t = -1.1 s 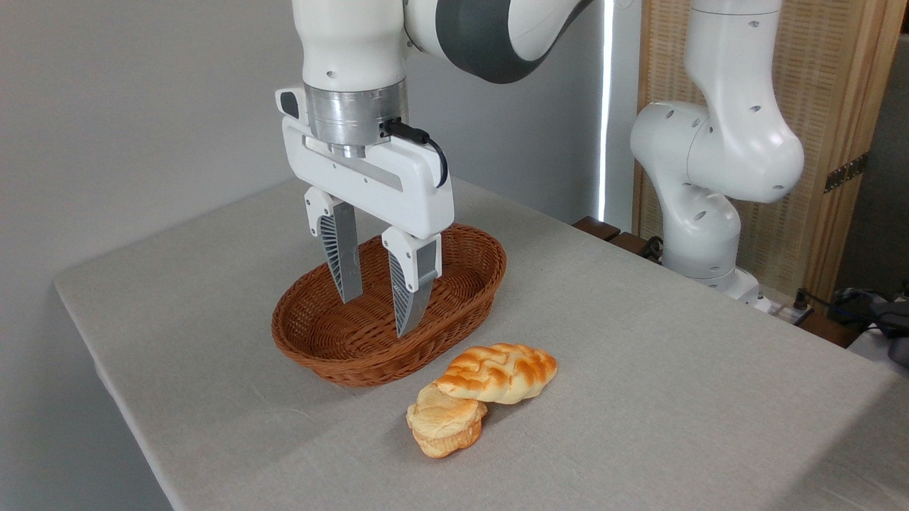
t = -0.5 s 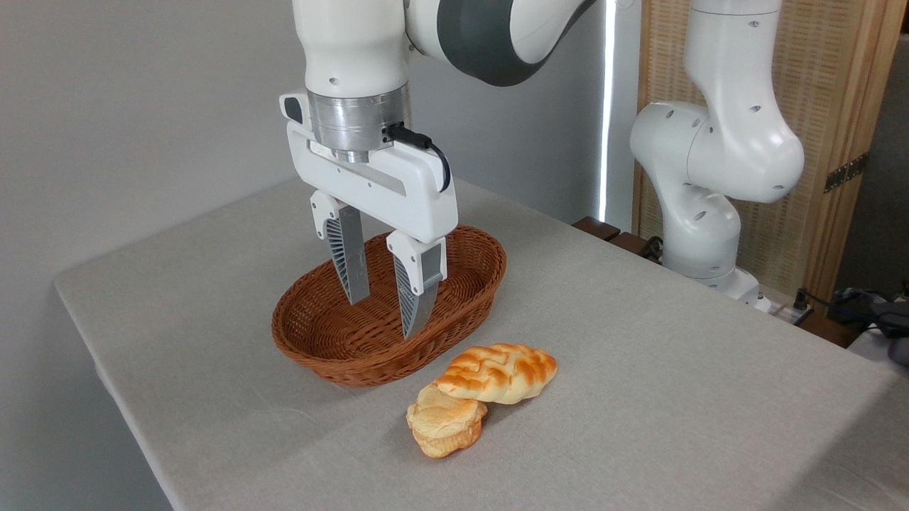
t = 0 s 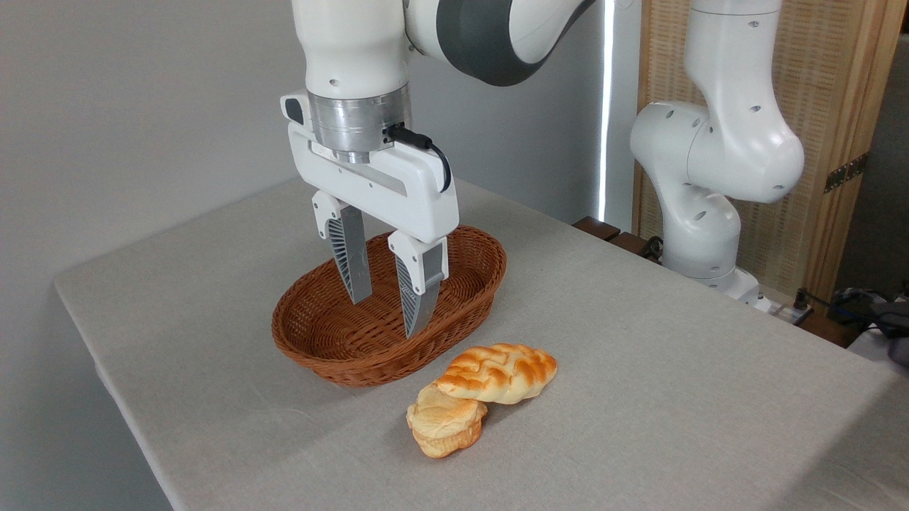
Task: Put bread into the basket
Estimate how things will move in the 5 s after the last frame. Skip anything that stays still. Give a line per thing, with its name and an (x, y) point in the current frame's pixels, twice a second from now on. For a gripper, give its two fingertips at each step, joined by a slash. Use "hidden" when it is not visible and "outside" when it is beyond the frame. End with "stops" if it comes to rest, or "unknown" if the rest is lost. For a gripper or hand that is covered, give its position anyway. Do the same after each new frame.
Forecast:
braided bread loaf: (497, 373) (497, 373) (497, 373) (497, 373) (497, 373) (497, 373) (497, 373) (496, 373) (496, 372) (491, 366) (462, 325)
robot gripper: (362, 301)/(411, 336) (364, 299)/(412, 336) (372, 299)/(420, 336) (404, 307)/(450, 345) (444, 338)/(490, 378) (463, 351)/(506, 392) (457, 350)/(496, 391) (457, 355)/(490, 392) (456, 360)/(484, 393) (453, 354)/(477, 384) (428, 306)/(451, 336)

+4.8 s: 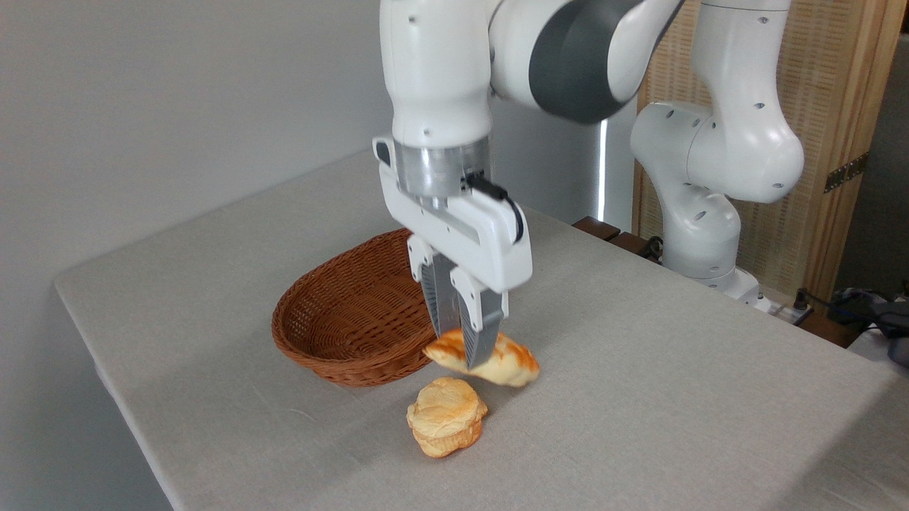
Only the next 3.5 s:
braided bread loaf: (483, 358) (430, 275) (387, 305) (358, 322) (351, 321) stops
robot gripper: (447, 339)/(472, 369) (398, 255)/(420, 285) (374, 252)/(401, 290) (358, 249)/(388, 292) (354, 247)/(386, 290) stops

